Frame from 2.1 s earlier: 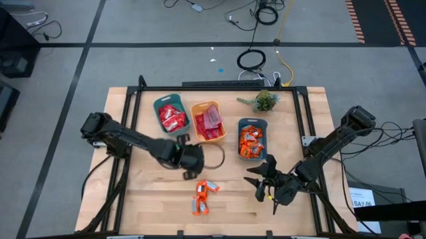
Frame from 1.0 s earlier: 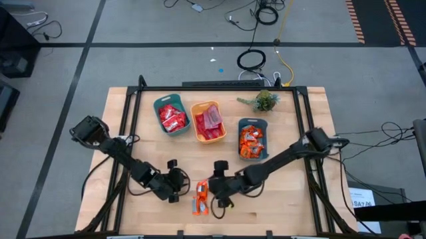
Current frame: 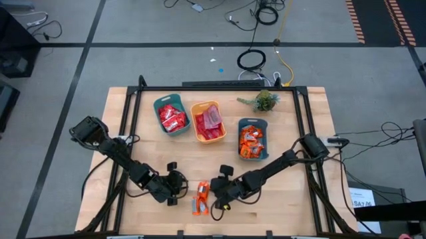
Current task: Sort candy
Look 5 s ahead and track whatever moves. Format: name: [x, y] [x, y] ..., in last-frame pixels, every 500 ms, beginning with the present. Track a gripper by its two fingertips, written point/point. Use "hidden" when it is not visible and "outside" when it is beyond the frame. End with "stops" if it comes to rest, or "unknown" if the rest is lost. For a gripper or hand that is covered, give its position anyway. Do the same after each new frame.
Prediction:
orange wrapped candy: [211, 187] [226, 168] [244, 149] [248, 141] [250, 137] stops
robot's right gripper: [212, 188]/[213, 185] [224, 177]/[225, 173] [253, 147]/[256, 145] [258, 139]/[261, 137] [255, 135]/[258, 134] [255, 135]/[258, 133] [253, 135]/[259, 132] [253, 137]/[259, 133] [240, 146]/[245, 140] [225, 174]/[226, 166] [207, 186]/[207, 177]

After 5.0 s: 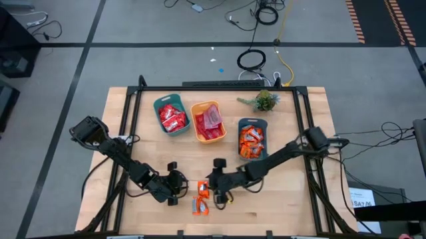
orange wrapped candy: [203, 189] [203, 188] [210, 182] [224, 158] [247, 140] [248, 137] stops
robot's right gripper: [207, 186]/[207, 177] [206, 183]/[206, 180] [208, 177]/[208, 177] [225, 156]/[225, 156] [254, 142]/[254, 142] [259, 137]/[260, 136] [255, 138]/[261, 134] [237, 145]/[243, 139] [221, 176]/[222, 167] [204, 194]/[205, 184] [200, 207]/[202, 197]

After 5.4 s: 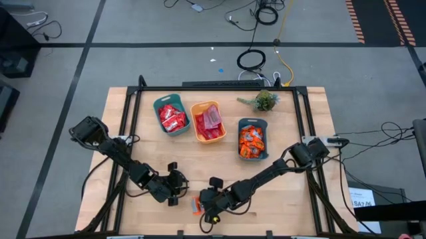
orange wrapped candy: [202, 206] [210, 195] [231, 168] [246, 145] [246, 136] [244, 135] stops
robot's right gripper: [202, 203]/[204, 197] [208, 193]/[208, 192] [232, 155]/[233, 154] [250, 137]/[250, 136] [251, 136]/[253, 134] [247, 137]/[253, 132] [246, 143]/[252, 137] [242, 148]/[248, 142] [223, 167]/[226, 160] [217, 181]/[220, 173] [196, 201]/[199, 192]

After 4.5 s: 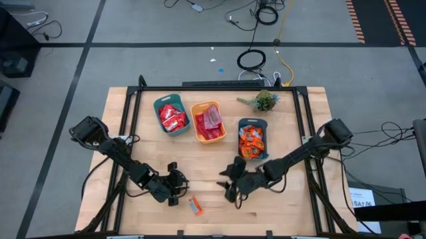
orange wrapped candy: [195, 206] [195, 206] hidden hidden [212, 180] [223, 163] [236, 145] [250, 133] stops
robot's right gripper: [217, 181]/[220, 173] [196, 201]/[199, 192] [196, 207]/[200, 199] [199, 204]/[200, 203] [213, 183]/[213, 183] [222, 162]/[222, 162] [244, 141]/[244, 141] [253, 131]/[256, 129] [251, 133]/[257, 128] [250, 141]/[256, 136] [245, 149]/[249, 143]

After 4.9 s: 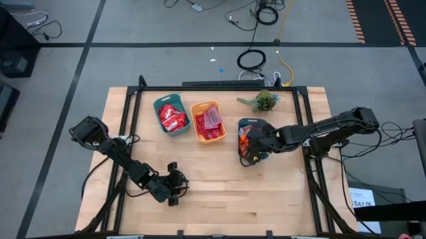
robot's left gripper: [189, 181]/[189, 187] [189, 181]/[189, 187] [184, 168]/[184, 174] [175, 160]/[175, 166] [173, 161]/[173, 167] [172, 160]/[172, 166] [170, 158]/[170, 164] [172, 146]/[170, 152] [165, 145]/[164, 151] stops
robot's right gripper: [247, 147]/[252, 141] [242, 161]/[243, 153] [244, 169]/[245, 161] [253, 172]/[253, 164] [258, 169]/[259, 161] [260, 167]/[261, 159] [263, 166]/[264, 158] [264, 162]/[264, 154] [264, 159]/[264, 151] [267, 155]/[266, 147] [270, 154]/[269, 146]

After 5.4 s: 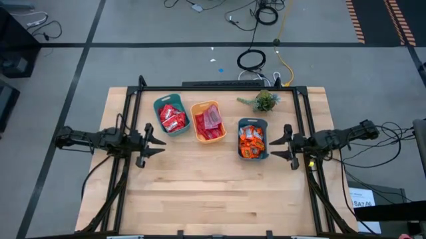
robot's left gripper: [167, 145]/[166, 151] [167, 145]/[166, 151] [167, 145]/[166, 151] [167, 145]/[166, 151] [167, 134]/[167, 140] [166, 124]/[168, 129] stops
robot's right gripper: [270, 152]/[269, 145] [268, 146]/[268, 138] [266, 144]/[266, 137] [263, 146]/[263, 139] stops

